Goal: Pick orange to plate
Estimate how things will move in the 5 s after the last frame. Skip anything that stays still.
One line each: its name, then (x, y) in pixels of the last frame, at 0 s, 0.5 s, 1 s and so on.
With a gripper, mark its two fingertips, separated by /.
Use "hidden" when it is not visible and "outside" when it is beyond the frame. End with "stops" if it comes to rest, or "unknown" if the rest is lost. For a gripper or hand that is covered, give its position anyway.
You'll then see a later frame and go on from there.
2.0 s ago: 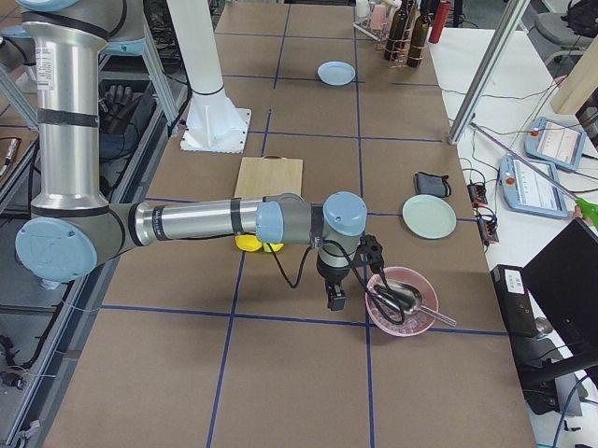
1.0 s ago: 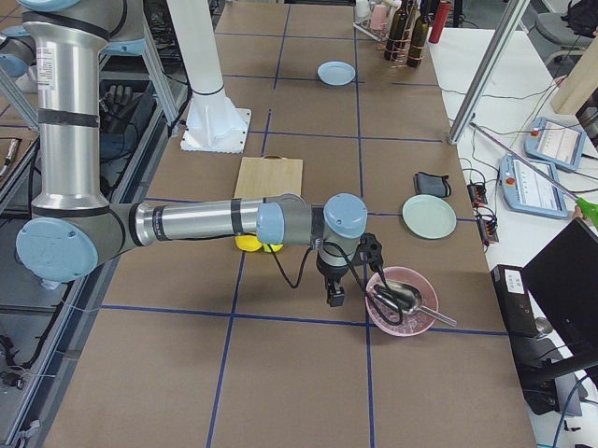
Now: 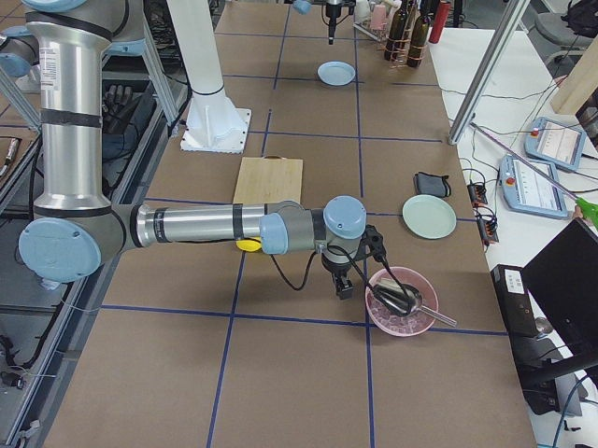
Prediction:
light blue plate: (336, 73) (336, 73) (336, 73) (337, 76) (339, 83) (333, 107) (325, 131) stops
robot's left gripper: (329, 37)/(328, 43) (327, 56)/(327, 63) (328, 62)/(328, 69) (328, 68)/(328, 69) (336, 75)/(336, 75) (324, 109)/(325, 109) (319, 124)/(319, 124) (319, 124)/(319, 124) (320, 122)/(320, 122) (321, 114)/(322, 117) (321, 108)/(323, 112)
robot's right gripper: (329, 263)/(339, 293) (328, 261)/(339, 291) (327, 262)/(337, 292) (327, 262)/(338, 292) (328, 260)/(339, 290) (330, 254)/(341, 283) (334, 245)/(345, 273) (341, 227)/(350, 253) (341, 209)/(349, 235) (340, 197)/(344, 220) (338, 195)/(338, 216)

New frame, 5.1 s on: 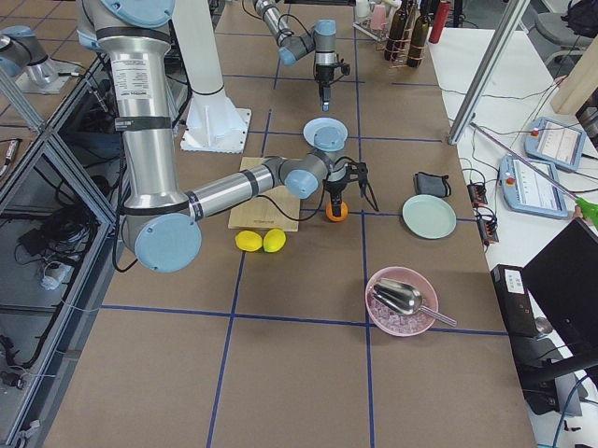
orange: (336, 211) (336, 211) (336, 211) (336, 211) (336, 211) (339, 182) (339, 147) (333, 123) (330, 127) stops
robot's left gripper: (321, 107)/(323, 112) (322, 107)/(324, 112) (322, 107)/(324, 112) (322, 107)/(324, 111) (322, 106)/(324, 110) (324, 88)/(326, 89) (334, 58)/(335, 59) (334, 51)/(334, 53) stops
robot's right gripper: (337, 196)/(337, 216) (334, 198)/(334, 217) (334, 199)/(335, 219) (338, 202)/(338, 221) (339, 204)/(339, 221) (342, 180)/(341, 196) (340, 133)/(336, 148) (339, 118)/(334, 132) (333, 124)/(329, 138) stops

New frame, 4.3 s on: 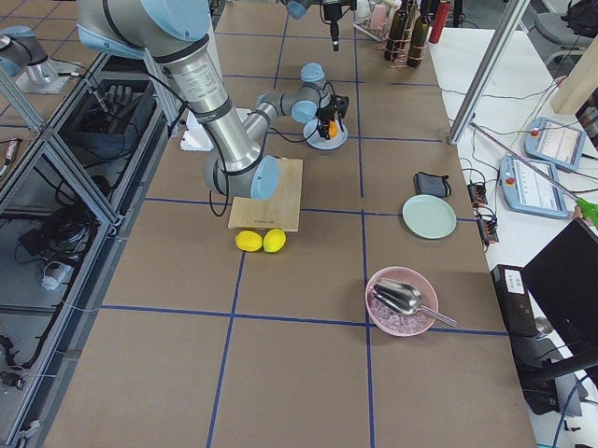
robot's left gripper: (334, 51)/(334, 53) (334, 51)/(334, 53) (334, 51)/(334, 53) (334, 50)/(334, 52) (336, 44)/(332, 49) (344, 9)/(337, 16) outside outside outside outside outside
robot's right gripper: (333, 126)/(328, 139) (331, 127)/(327, 140) (331, 122)/(326, 139) (330, 114)/(325, 133) (345, 130)/(339, 151) (356, 189)/(357, 215) (343, 237)/(351, 266) (335, 256)/(344, 287) (339, 255)/(348, 285) stops

